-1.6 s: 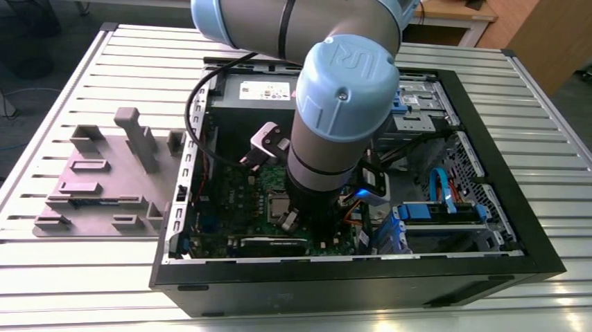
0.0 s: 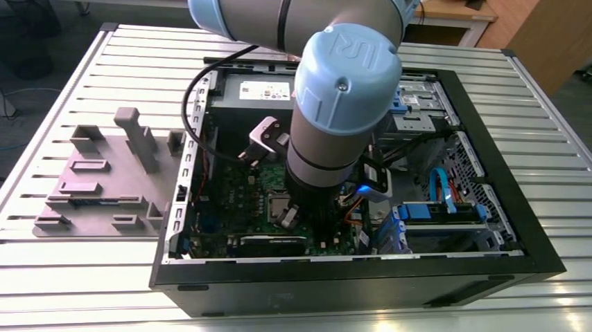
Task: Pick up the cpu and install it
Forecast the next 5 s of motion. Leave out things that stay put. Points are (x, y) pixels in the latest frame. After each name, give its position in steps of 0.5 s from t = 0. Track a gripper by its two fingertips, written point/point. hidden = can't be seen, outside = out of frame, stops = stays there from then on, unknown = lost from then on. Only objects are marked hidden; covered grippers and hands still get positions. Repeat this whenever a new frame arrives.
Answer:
gripper: (307, 218)/(307, 219) (307, 219)/(307, 219) (308, 218)/(307, 219) (308, 216)/(307, 216) (307, 216)/(307, 217) (307, 218)/(307, 218) (307, 218)/(307, 218) (307, 218)/(306, 218) (307, 215)/(307, 215) (308, 211)/(308, 211) (309, 206)/(309, 206)

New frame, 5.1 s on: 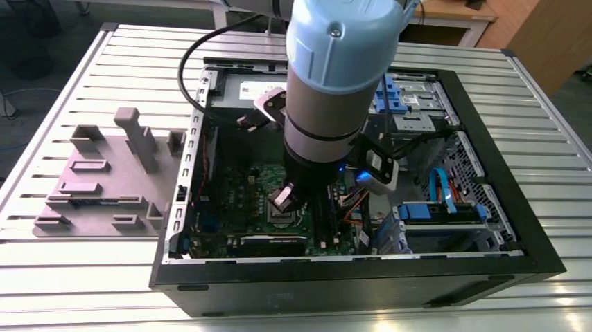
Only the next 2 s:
gripper: (309, 206)/(309, 206) (309, 205)/(308, 205) (304, 204)/(304, 204) (298, 202)/(298, 202) (294, 201)/(294, 201)

